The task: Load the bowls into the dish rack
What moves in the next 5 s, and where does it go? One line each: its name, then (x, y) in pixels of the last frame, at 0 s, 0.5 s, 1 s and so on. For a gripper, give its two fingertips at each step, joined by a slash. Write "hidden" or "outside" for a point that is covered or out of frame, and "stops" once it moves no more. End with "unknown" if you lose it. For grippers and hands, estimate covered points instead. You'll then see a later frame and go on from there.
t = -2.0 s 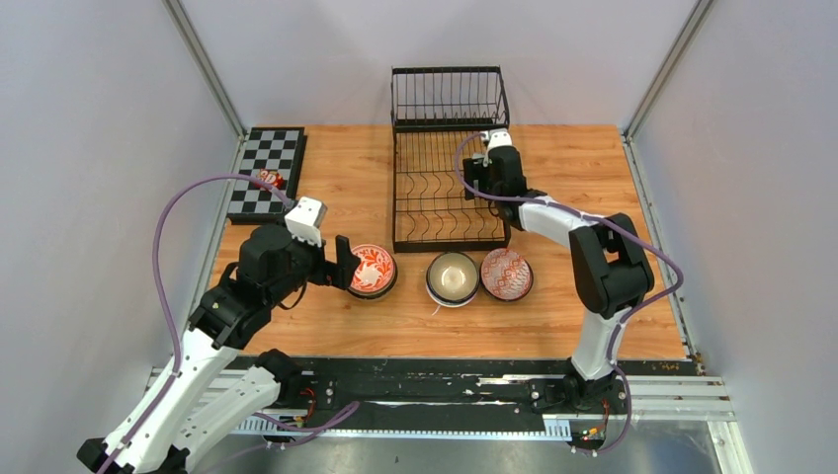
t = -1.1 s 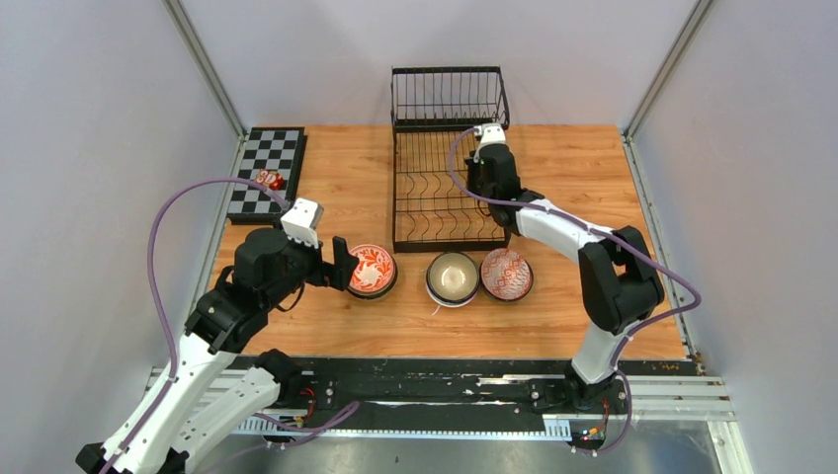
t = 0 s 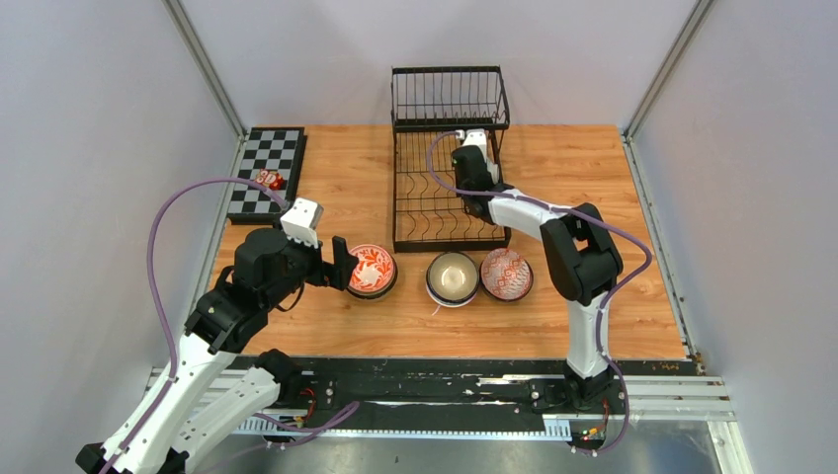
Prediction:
robot's right gripper: (469, 180)/(469, 180) (458, 182)/(458, 182) (475, 178)/(475, 178) (468, 180)/(472, 179) (469, 175)/(502, 175) stops

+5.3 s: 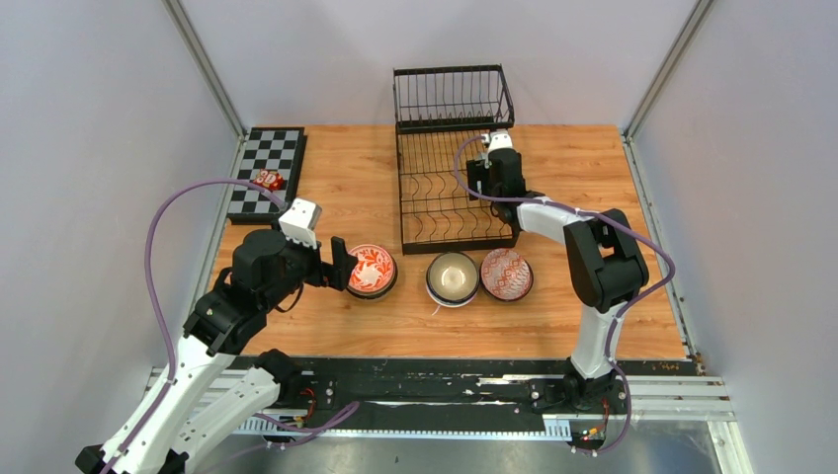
robot's left gripper: (318, 245)/(356, 257) (318, 245)/(356, 257) (318, 245)/(357, 257) (322, 249)/(360, 260) (323, 255)/(361, 265) (323, 257)/(361, 266) (323, 257)/(361, 266) (322, 257)/(360, 266) (324, 258)/(362, 267) (337, 248)/(374, 259) (350, 239)/(384, 253)
robot's right gripper: (475, 183)/(504, 179) (478, 179)/(509, 176) (492, 199)/(523, 197) (495, 232)/(516, 229) (492, 268)/(503, 265) (487, 288)/(497, 284) (484, 287)/(494, 283) (483, 280)/(484, 280) (488, 276)/(489, 276) (489, 275)/(489, 275) (464, 280)/(464, 280)

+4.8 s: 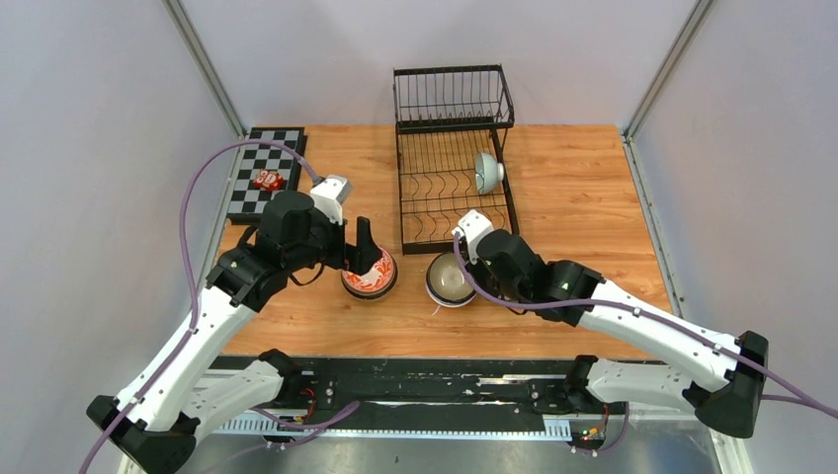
red patterned bowl with blue zigzag exterior: hidden (450, 276) (427, 300) (421, 308) (420, 309) (422, 305) (413, 293) (402, 274) (403, 266) (400, 262) (399, 259)
robot's left gripper: (346, 239)/(381, 252) (363, 245)/(395, 262) (379, 268)/(407, 287) (386, 288)/(408, 304) (397, 298)/(405, 303) (409, 296)/(409, 297) (396, 281)/(396, 281) (385, 263)/(386, 263) (393, 256)/(393, 256) (391, 247)/(391, 248) (392, 244)/(392, 244)
robot's right gripper: (475, 271)/(476, 271) (444, 302)/(444, 301) (424, 332)/(424, 332) (421, 338)/(421, 338) (422, 337)/(422, 337) (423, 337)/(423, 331) (432, 311)/(443, 275) (428, 282)/(461, 253) (417, 273)/(449, 255) (408, 265)/(436, 252) (403, 262)/(425, 250)

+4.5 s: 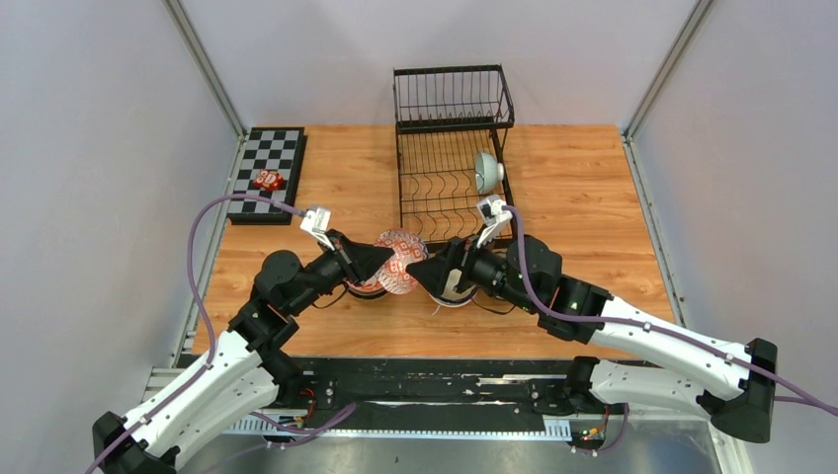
red patterned bowl with blue zigzag exterior: (399, 262) (399, 259) (398, 256) (399, 255) (400, 255) (410, 249) (437, 224) (457, 200) hidden hidden hidden
robot's left gripper: (391, 247)/(391, 248) (392, 244)/(392, 244) (392, 241)/(392, 241) (392, 239)/(392, 239) (392, 239)/(393, 239) (384, 238)/(399, 242) (343, 224)/(374, 224) (299, 222)/(339, 228) (299, 239)/(341, 248) (301, 245)/(342, 254) (304, 245)/(345, 255)
robot's right gripper: (408, 265)/(435, 252) (402, 262)/(424, 250) (400, 262)/(420, 251) (401, 260)/(418, 249) (404, 258)/(419, 249) (411, 256)/(427, 246) (433, 234)/(457, 223) (445, 208)/(473, 197) (450, 206)/(476, 197) (450, 192)/(475, 186) (453, 181)/(477, 178)

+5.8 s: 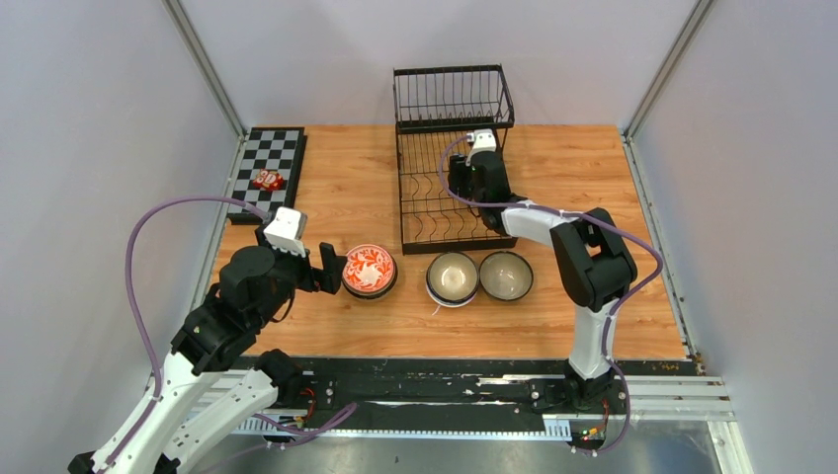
robot's left gripper: (304, 245)/(345, 255) (304, 245)/(345, 256) (304, 245)/(345, 256) (304, 245)/(345, 256) (305, 245)/(346, 256) (306, 245)/(347, 256) (312, 247)/(353, 256) (322, 257)/(360, 259) (333, 266)/(359, 267) (341, 265)/(354, 265) (345, 263)/(346, 263)
robot's right gripper: (451, 176)/(474, 173) (450, 175)/(473, 173) (449, 175)/(475, 173) (450, 171)/(476, 170) (454, 171)/(476, 170) (459, 171)/(484, 169) (469, 198)/(493, 194) (483, 229)/(506, 223) (487, 236)/(507, 230) stops

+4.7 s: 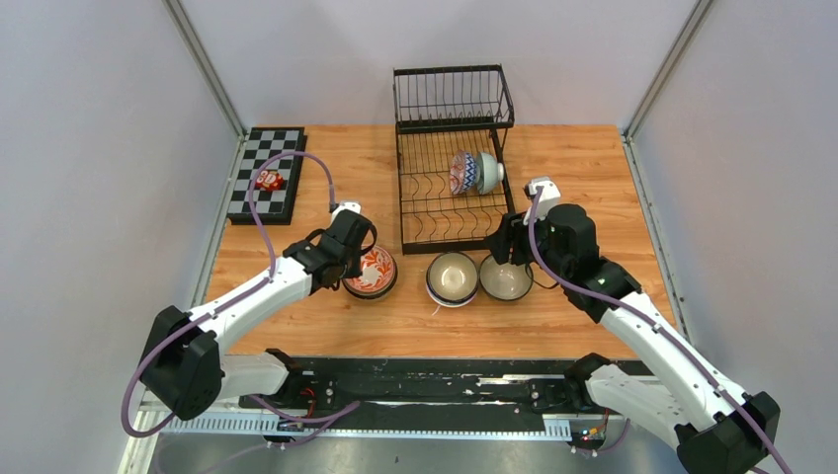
orange and white floral bowl: (369, 268) (369, 268) (370, 260) (376, 247) (387, 240) (395, 242) stops
robot's left gripper: (342, 264)/(352, 264) (345, 262)/(346, 262) (344, 258)/(344, 258) (346, 242)/(347, 242) (363, 233)/(364, 233) (374, 233)/(375, 233) (375, 229)/(375, 229) (375, 227)/(375, 227) stops
robot's right gripper: (485, 239)/(504, 234) (485, 241)/(503, 236) (485, 241)/(502, 236) (463, 249)/(483, 239) (435, 254)/(455, 237) (412, 259)/(431, 243) (407, 254)/(424, 237) (408, 251)/(423, 233) (407, 251)/(421, 234) (409, 248)/(419, 235) (413, 248)/(426, 235)

